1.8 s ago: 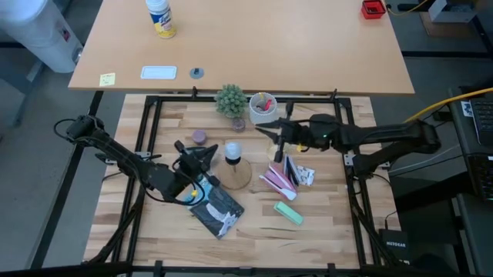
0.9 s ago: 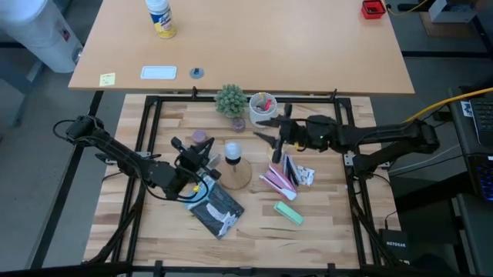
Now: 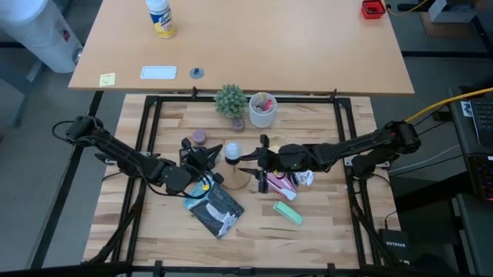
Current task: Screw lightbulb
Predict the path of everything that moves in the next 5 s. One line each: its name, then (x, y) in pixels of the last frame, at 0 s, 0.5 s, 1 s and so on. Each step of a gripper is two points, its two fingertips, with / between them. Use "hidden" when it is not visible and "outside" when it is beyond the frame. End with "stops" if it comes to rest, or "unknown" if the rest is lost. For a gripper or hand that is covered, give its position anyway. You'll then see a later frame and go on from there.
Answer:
robot's left gripper: (222, 145)/(222, 145) (224, 152)/(224, 152) (225, 159)/(225, 159) (224, 158)/(224, 158) (218, 148)/(218, 148) (223, 146)/(223, 146) (224, 147)/(224, 147) (223, 150)/(223, 150) (220, 155)/(220, 155) (215, 155)/(215, 155) (219, 156)/(219, 156)
robot's right gripper: (239, 167)/(239, 158) (239, 161)/(241, 153) (240, 154)/(243, 146) (242, 159)/(244, 151) (238, 159)/(240, 151) (235, 158)/(238, 151) (233, 157)/(236, 149) (233, 157)/(236, 150) (233, 156)/(236, 149) (232, 162)/(234, 154) (232, 163)/(234, 154)

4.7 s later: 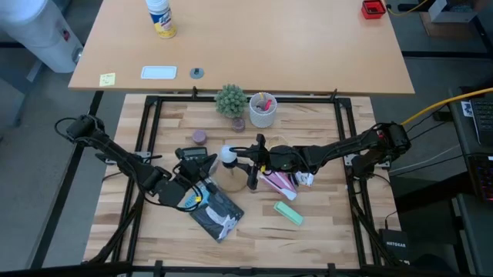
robot's left gripper: (216, 155)/(216, 155) (221, 155)/(221, 155) (223, 157)/(223, 157) (219, 158)/(219, 158) (216, 151)/(216, 151) (219, 149)/(219, 149) (221, 157)/(221, 157) (223, 167)/(223, 167) (226, 172)/(226, 172) stops

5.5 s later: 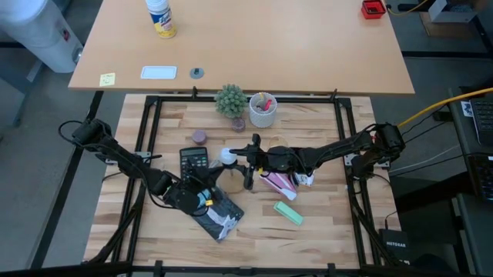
robot's left gripper: (225, 166)/(225, 166) (223, 159)/(223, 159) (220, 166)/(220, 166) (226, 169)/(226, 169) (227, 164)/(227, 164) (223, 161)/(223, 161) (220, 157)/(220, 157) (227, 182)/(227, 182) (231, 179)/(233, 182) (226, 171)/(231, 175) (229, 166)/(234, 171)

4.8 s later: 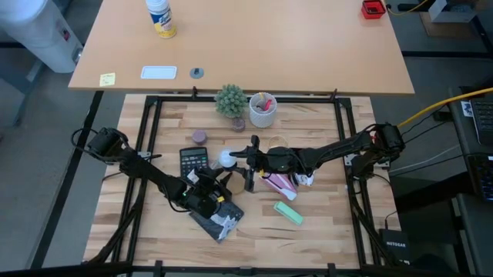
white lightbulb: (227, 158) (228, 158) (228, 158) (226, 161) (226, 163) (226, 165) (227, 168) (231, 165) stops
robot's left gripper: (227, 168)/(232, 173) (230, 160)/(236, 165) (233, 161)/(234, 163) (232, 166)/(233, 167) (229, 166)/(230, 168) (229, 167)/(230, 169) (228, 170)/(229, 172) (229, 172)/(230, 174) (231, 169)/(232, 171) (237, 169)/(238, 170) (238, 168)/(239, 170)
robot's right gripper: (227, 165)/(229, 155) (227, 164)/(229, 155) (227, 165)/(229, 155) (227, 166)/(229, 156) (227, 170)/(228, 160) (227, 172)/(227, 162) (227, 175)/(226, 164) (231, 170)/(227, 161) (235, 169)/(230, 161) stops

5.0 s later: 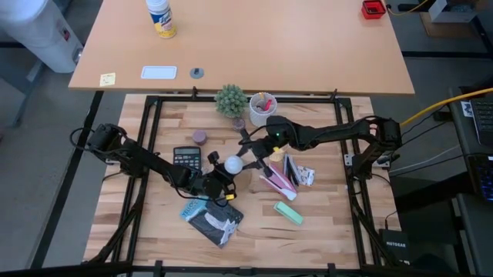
white lightbulb: (233, 165) (233, 162) (231, 159) (230, 160) (232, 168) (238, 167) (241, 169) (238, 165) (236, 161) (243, 168) (250, 175)
robot's left gripper: (238, 168)/(239, 170) (238, 167)/(239, 169) (237, 166)/(238, 168) (237, 166)/(238, 168) (238, 171)/(239, 173) (238, 172)/(239, 175) (240, 177)/(241, 179) (241, 175)/(241, 177) (231, 166)/(232, 168) (234, 166)/(235, 168) (245, 179)/(245, 182)
robot's right gripper: (237, 172)/(232, 164) (235, 170)/(230, 161) (232, 166)/(229, 156) (230, 167)/(227, 158) (233, 176)/(229, 168) (240, 176)/(234, 168) (242, 177)/(236, 170) (242, 177)/(236, 170) (234, 167)/(230, 159) (238, 171)/(233, 164) (251, 183)/(243, 177)

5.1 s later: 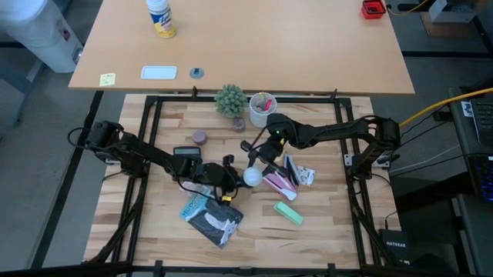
white lightbulb: (253, 177) (249, 175) (244, 172) (240, 168) (236, 164) stops
robot's left gripper: (246, 181)/(246, 184) (246, 178)/(246, 180) (241, 168)/(243, 175) (230, 164)/(233, 171) (236, 177)/(238, 184) (226, 171)/(231, 177) (226, 168)/(231, 173) (227, 164)/(233, 169) (225, 160)/(230, 164) (224, 159)/(228, 162) (230, 169)/(233, 172)
robot's right gripper: (254, 185)/(246, 179) (250, 182)/(242, 176) (246, 180)/(239, 173) (239, 173)/(234, 166) (237, 170)/(232, 162) (237, 169)/(232, 161) (235, 167)/(231, 159) (235, 166)/(231, 158) (237, 170)/(233, 162) stops

